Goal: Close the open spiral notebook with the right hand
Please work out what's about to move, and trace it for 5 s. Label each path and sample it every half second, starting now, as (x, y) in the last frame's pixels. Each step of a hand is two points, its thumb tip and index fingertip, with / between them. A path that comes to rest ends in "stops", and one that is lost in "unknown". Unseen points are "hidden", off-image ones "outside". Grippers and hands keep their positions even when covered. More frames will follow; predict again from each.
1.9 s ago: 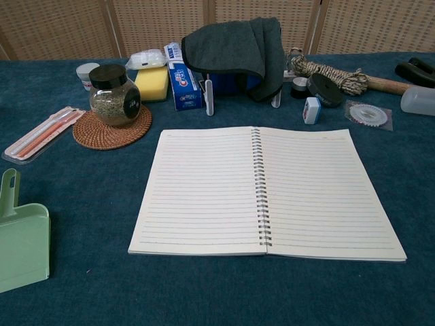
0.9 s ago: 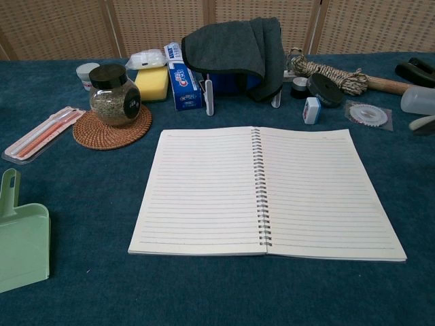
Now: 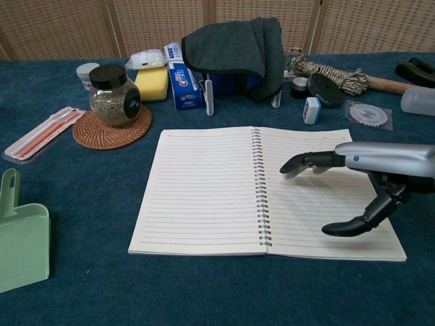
white lined spiral notebook: (264, 194) (283, 201) (321, 214) (347, 227) (351, 229) (351, 229) (353, 231) (353, 231) (359, 237) (366, 242) (367, 242)
right robot hand: (322, 230)/(279, 171) (354, 243)/(308, 186) (402, 266)/(350, 213) (431, 289)/(394, 239) (432, 285)/(398, 234) (417, 266)/(365, 211) (434, 283)/(381, 230) (429, 275)/(378, 224) (434, 288)/(390, 235) (434, 286)/(402, 231) outside

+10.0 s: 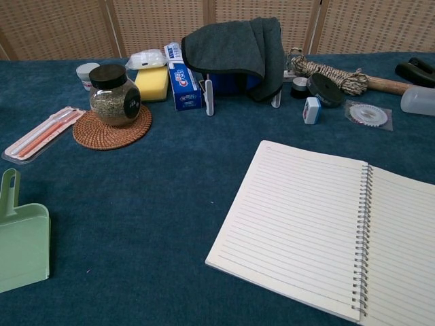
white lined spiral notebook: (367, 242) (361, 240) (354, 227) (337, 205) (293, 188) (250, 174) (224, 168) (213, 165) (201, 167) (199, 179) (198, 187)
right robot hand: outside outside outside outside outside (347, 144)/(315, 102) (298, 140)/(235, 31) (264, 120)/(230, 0) (228, 135)/(199, 24) (212, 173)/(168, 86) (242, 167)/(198, 82)

